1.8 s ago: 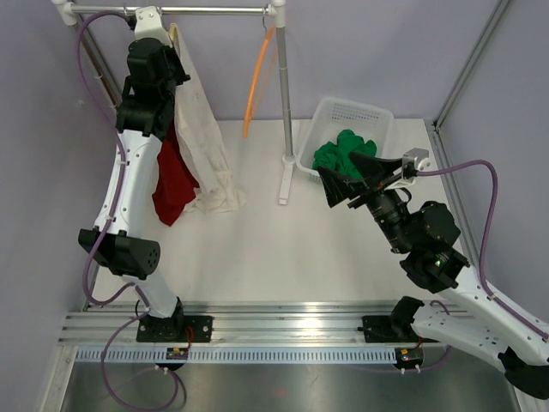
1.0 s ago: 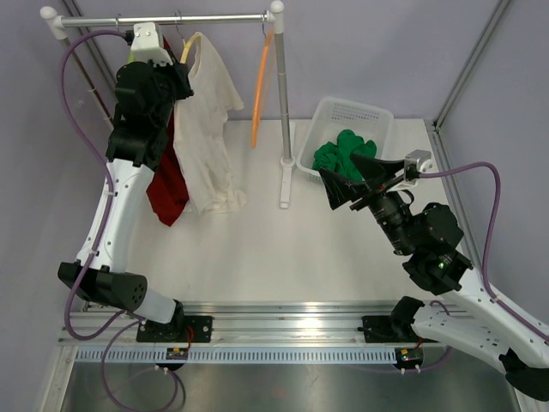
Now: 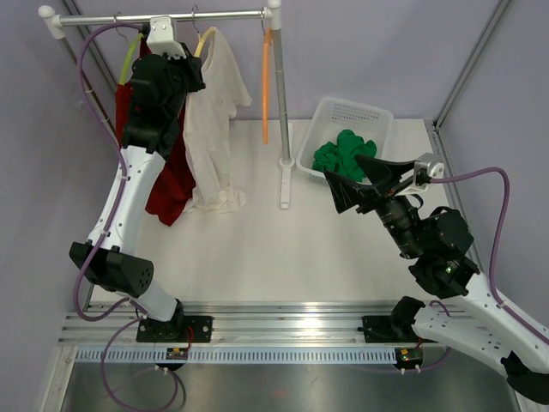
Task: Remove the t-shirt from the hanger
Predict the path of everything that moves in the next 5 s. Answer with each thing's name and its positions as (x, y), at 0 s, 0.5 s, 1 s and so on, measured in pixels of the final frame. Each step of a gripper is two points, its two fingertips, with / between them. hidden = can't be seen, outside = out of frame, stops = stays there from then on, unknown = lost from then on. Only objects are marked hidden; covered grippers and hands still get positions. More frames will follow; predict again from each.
white t-shirt: (214, 125) (212, 121) (206, 129) (200, 171) (200, 205) (201, 219) (200, 227) (199, 232) (198, 236) (196, 241) (193, 248)
yellow hanger: (200, 79) (196, 75) (186, 89) (181, 139) (183, 182) (189, 199) (194, 206) (195, 210) (194, 214) (194, 218) (192, 225)
robot's left gripper: (195, 59)/(198, 59) (192, 52)/(196, 51) (179, 73)/(183, 73) (174, 138)/(177, 138) (175, 172)/(179, 172) (185, 186)/(188, 187) (192, 188)/(195, 188) (194, 189)/(197, 190) (194, 191)/(197, 192) (188, 181)/(204, 187) (185, 178)/(209, 185)
robot's right gripper: (327, 169)/(356, 154) (326, 172)/(354, 156) (320, 175)/(348, 158) (308, 176)/(336, 160) (277, 190)/(302, 166) (240, 192)/(256, 161) (220, 172)/(230, 142) (216, 167)/(221, 149) (222, 160)/(222, 159) (229, 168)/(229, 168) (227, 177)/(227, 177)

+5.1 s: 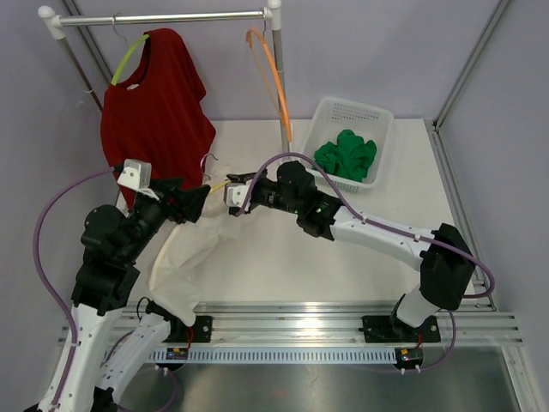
white t-shirt: (192, 250) (193, 252) (194, 253) (194, 254) (193, 254) (194, 254) (195, 253) (197, 249) (201, 243) stops
robot's left gripper: (185, 178)/(209, 184) (186, 179)/(206, 184) (194, 179)/(210, 183) (201, 180)/(209, 183) (203, 181)/(210, 183) (209, 183)/(209, 183) (207, 184)/(207, 184) (203, 184)/(203, 184) stops
robot's right gripper: (227, 178)/(227, 177) (225, 173)/(225, 173) (226, 175)/(226, 174) (224, 175)/(224, 175) (222, 174)/(222, 173) (223, 176)/(223, 175) (222, 187)/(225, 157) (228, 178)/(244, 139) (233, 200)/(250, 163) (227, 218)/(239, 180) (212, 231)/(217, 198)

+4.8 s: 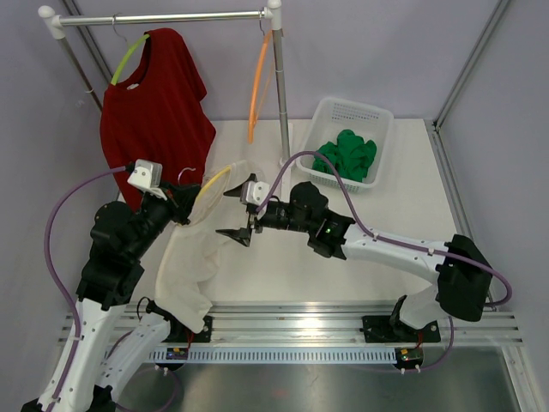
white t-shirt: (202, 241) (199, 243) (198, 244) (200, 242) (203, 234) (208, 229) (208, 237) (208, 237) (214, 234) (218, 232) (220, 229)
yellow hanger: (198, 218) (198, 218) (198, 217) (199, 215) (200, 210) (205, 207) (206, 209) (207, 209) (213, 208) (219, 206) (223, 205)
robot's left gripper: (199, 184)/(199, 185) (199, 184)/(199, 184) (199, 184)/(199, 184) (201, 183)/(201, 183) (201, 180)/(201, 180) (203, 179)/(203, 179) (204, 181)/(204, 181) (203, 184)/(203, 184) (211, 187)/(211, 187) stops
robot's right gripper: (217, 229)/(224, 194) (199, 234)/(201, 205) (194, 236)/(194, 216) (188, 227)/(188, 227) (200, 199)/(200, 199) (230, 168)/(234, 163) (238, 167)/(257, 147) (245, 167)/(250, 163) (262, 161)/(262, 161) (285, 160)/(285, 160) (297, 158)/(297, 158)

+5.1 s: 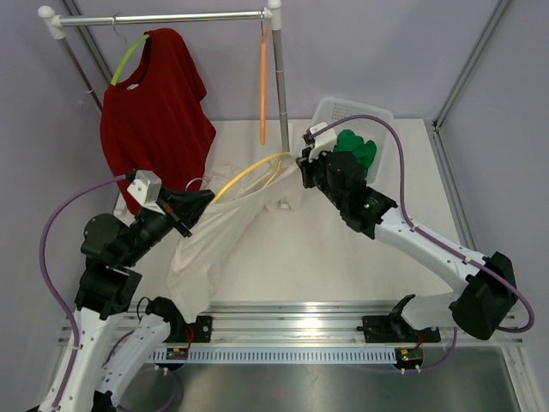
white t-shirt: (220, 228) (229, 229) (221, 239) (220, 240) (220, 240) (219, 241) (219, 242) (218, 242) (218, 240) (213, 239) (211, 239)
yellow hanger: (223, 204) (230, 192) (228, 194) (223, 191) (222, 190) (221, 190) (221, 190) (221, 188) (227, 179) (227, 171) (213, 165)
robot's left gripper: (212, 191)/(212, 191) (213, 192)/(213, 192) (212, 189)/(212, 190) (208, 188)/(208, 188) (205, 188)/(205, 188) (205, 188)/(205, 188) (205, 187)/(205, 187) (205, 187)/(205, 187) (208, 173)/(208, 173) (204, 161)/(204, 161) (189, 159)/(189, 159)
robot's right gripper: (300, 159)/(300, 159) (298, 181)/(298, 181) (268, 217)/(268, 217) (259, 241)/(269, 210) (256, 241)/(267, 208) (254, 243)/(264, 212) (252, 243)/(262, 212) (237, 238)/(246, 211) (225, 248)/(225, 248) (223, 261)/(225, 237) (234, 242)/(245, 213)

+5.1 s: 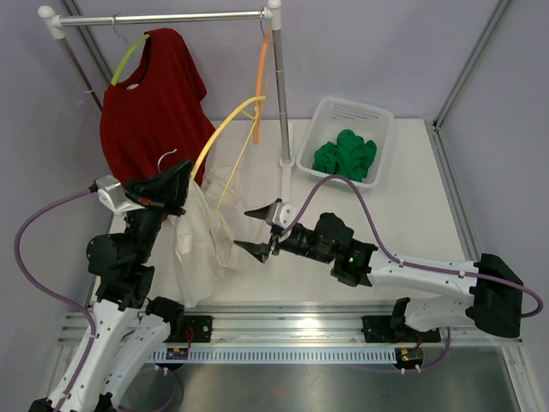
yellow hanger: (212, 165) (213, 167) (215, 163) (214, 163) (211, 172) (213, 182) (210, 185) (199, 185) (189, 184) (164, 184) (155, 184)
robot's left gripper: (189, 159)/(189, 159) (190, 160)/(190, 160) (191, 161)/(191, 161) (191, 151)/(191, 151) (188, 165)/(188, 165) (193, 165)/(193, 165) (187, 162)/(187, 162) (173, 168)/(173, 168) (159, 176)/(159, 176) (129, 192)/(129, 192) (111, 192)/(111, 192)
robot's right gripper: (234, 240)/(244, 213) (205, 216)/(213, 197) (202, 211)/(202, 211) (212, 242)/(212, 242) (214, 259)/(214, 259) (204, 276)/(204, 276) (201, 276)/(201, 276) (207, 282)/(207, 276) (216, 304)/(215, 275) (231, 303)/(235, 270) (221, 297)/(227, 264)

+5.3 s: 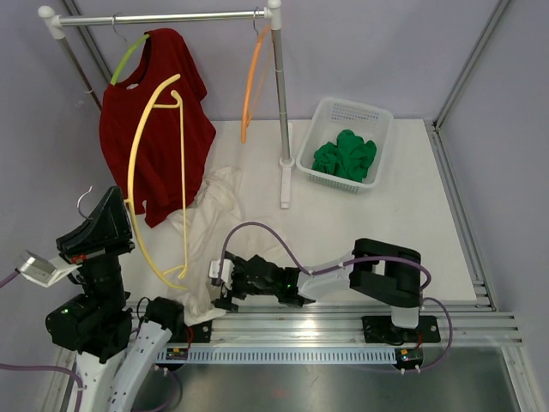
white t-shirt: (214, 247) (215, 244) (232, 234) (260, 213) (307, 180) (343, 137) (355, 116) (359, 116) (362, 116) (356, 127) (349, 139)
yellow hanger: (156, 185) (155, 199) (161, 204) (162, 208) (162, 210) (163, 211) (164, 211) (166, 211) stops
robot's left gripper: (115, 186)/(115, 186) (117, 194)/(117, 194) (128, 196)/(128, 196) (125, 202)/(125, 202) (126, 203)/(126, 203) (127, 203)/(127, 203) (128, 202)/(128, 202) (133, 199)/(133, 199) (136, 196)/(136, 196) stops
robot's right gripper: (213, 300)/(218, 269) (217, 293)/(222, 267) (250, 269)/(250, 268) (286, 209)/(287, 209) (341, 136)/(343, 136) (373, 82)/(375, 82) (427, 29)/(428, 29) (422, 18)/(424, 18) (406, 63)/(407, 64) (378, 110)/(378, 111) (366, 139)/(367, 140)

